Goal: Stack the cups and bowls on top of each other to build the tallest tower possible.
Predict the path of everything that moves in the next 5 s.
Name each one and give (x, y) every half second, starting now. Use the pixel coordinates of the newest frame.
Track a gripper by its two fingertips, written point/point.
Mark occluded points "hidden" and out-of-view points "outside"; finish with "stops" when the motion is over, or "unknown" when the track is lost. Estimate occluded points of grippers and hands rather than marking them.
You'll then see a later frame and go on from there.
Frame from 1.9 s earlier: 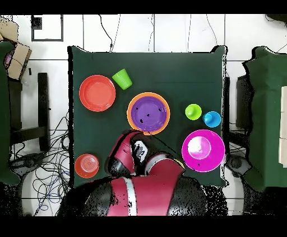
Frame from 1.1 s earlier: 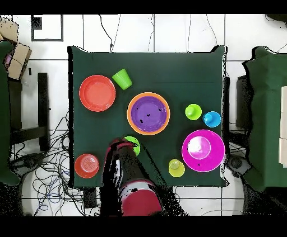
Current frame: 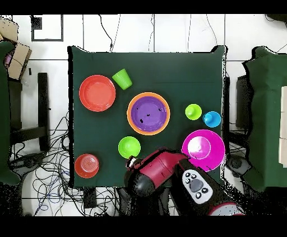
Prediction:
small green bowl: (129, 147) (129, 147) (129, 147) (129, 147) (128, 147) (127, 147) (124, 157) (119, 163) (122, 163) (132, 159) (141, 153)
gripper: (137, 157)/(144, 161) (136, 152)/(144, 157) (138, 143)/(145, 148) (140, 135)/(147, 140) (123, 135)/(131, 139) (114, 146)/(121, 149) (114, 157)/(122, 161) (108, 163)/(115, 166) (110, 163)/(118, 166) (119, 163)/(125, 167) (136, 155)/(141, 162)

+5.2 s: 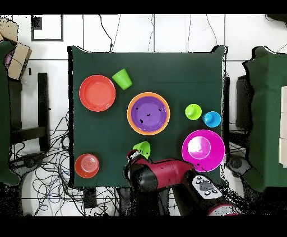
small green bowl: (142, 151) (141, 154) (142, 154) (145, 152) (147, 150) stops
gripper: (135, 152)/(140, 158) (127, 153)/(132, 159) (124, 152)/(130, 158) (126, 149)/(133, 154) (130, 144)/(137, 148) (134, 141)/(141, 146) (137, 140)/(144, 146) (140, 139)/(147, 144) (140, 146)/(148, 149) (130, 159)/(138, 161) (133, 167)/(140, 169)

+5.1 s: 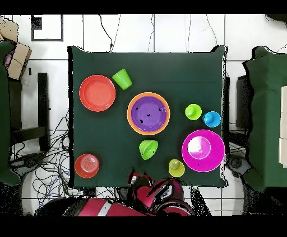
small green bowl: (148, 149) (148, 149) (148, 149) (148, 149) (148, 149) (148, 149) (147, 150) (147, 150) (149, 148) (155, 152) (155, 152)
gripper: (136, 168)/(144, 170) (146, 164)/(153, 167) (151, 154)/(158, 159) (145, 147)/(151, 153) (140, 144)/(146, 150) (137, 149)/(144, 153) (134, 154)/(142, 157) (139, 154)/(146, 158) (144, 151)/(151, 155) (149, 152)/(149, 152) (147, 150)/(147, 150)

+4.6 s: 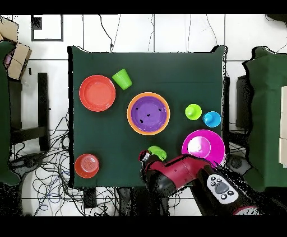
small green bowl: (157, 154) (155, 152) (148, 152) hidden hidden hidden (145, 123) (146, 120) (149, 118) (152, 112) (151, 107)
gripper: (149, 152)/(149, 152) (147, 149)/(147, 149) (141, 146)/(141, 146) (135, 144)/(135, 144) (136, 127)/(136, 127) (138, 120)/(138, 120) (137, 115)/(137, 115) (138, 110)/(138, 110) (142, 109)/(142, 109) (145, 103)/(145, 103) (144, 98)/(144, 98)

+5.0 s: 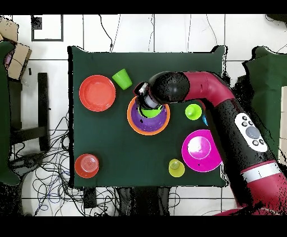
small green bowl: (151, 107) (149, 107) (151, 108) (152, 108) (152, 109) (148, 113) (143, 112) stops
gripper: (144, 98)/(144, 98) (141, 99)/(141, 99) (143, 99)/(143, 99) (146, 99)/(146, 99) (146, 99)/(146, 99) (143, 95)/(149, 102) (143, 95)/(149, 102) (143, 95)/(149, 101) (145, 111)/(153, 118) (148, 134)/(156, 140) (141, 140)/(151, 142)

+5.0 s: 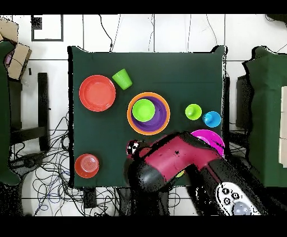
yellow cup: (177, 168) (177, 168) (177, 168) (177, 168) (177, 168) (177, 168) (177, 168) (177, 168) (173, 161) (169, 155) (169, 154)
gripper: (139, 140)/(149, 141) (128, 149)/(137, 147) (132, 160)/(141, 159) (145, 166)/(154, 166) (165, 173)/(174, 173) (181, 175)/(190, 175) (183, 172)/(192, 172) (181, 164)/(190, 163) (175, 156)/(184, 155) (173, 148)/(181, 148) (173, 148)/(181, 148)

